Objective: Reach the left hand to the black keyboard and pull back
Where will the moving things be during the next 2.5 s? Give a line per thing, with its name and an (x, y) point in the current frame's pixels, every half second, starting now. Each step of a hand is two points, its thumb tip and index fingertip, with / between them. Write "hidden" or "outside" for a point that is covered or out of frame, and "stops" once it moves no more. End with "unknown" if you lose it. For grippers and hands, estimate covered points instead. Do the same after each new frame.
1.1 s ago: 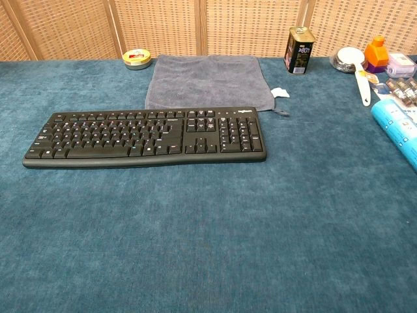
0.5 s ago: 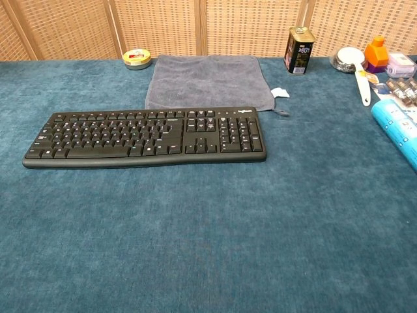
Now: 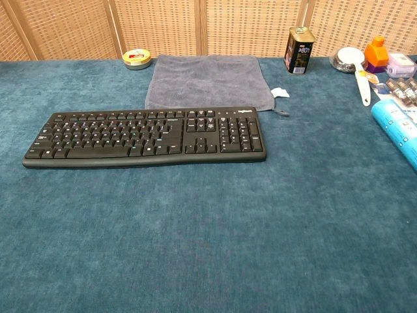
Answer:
left robot hand: outside (37, 118)/(32, 110) (72, 128)/(64, 123) (74, 125)/(65, 119) (60, 107)/(54, 98) outside

